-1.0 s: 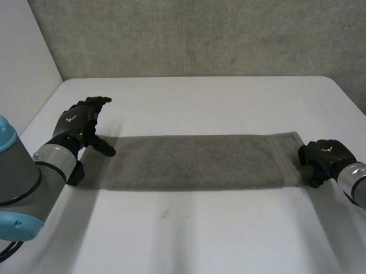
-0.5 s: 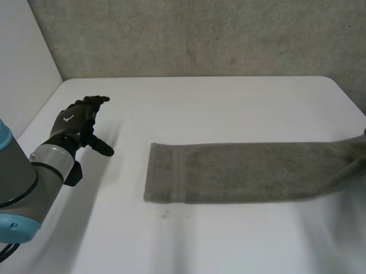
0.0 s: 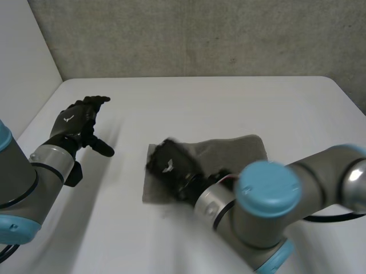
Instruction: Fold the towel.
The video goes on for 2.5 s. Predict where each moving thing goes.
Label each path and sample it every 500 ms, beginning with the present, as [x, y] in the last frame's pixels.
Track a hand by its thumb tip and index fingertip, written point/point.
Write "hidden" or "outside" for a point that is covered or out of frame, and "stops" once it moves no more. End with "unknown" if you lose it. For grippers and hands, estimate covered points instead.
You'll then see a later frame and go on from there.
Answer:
gray towel: [206, 171] [205, 174] [206, 173] [189, 172] [182, 175] [183, 177]
left robot hand: [113, 154]/[109, 99] [136, 161]/[143, 105] [157, 181]/[168, 132] [127, 156]/[133, 102] [120, 144]/[122, 85] [147, 171]/[149, 118]
right robot hand: [154, 173]/[148, 166] [223, 177]/[201, 129] [256, 181]/[246, 158] [181, 178]/[174, 167] [167, 174]/[147, 138] [198, 178]/[177, 128]

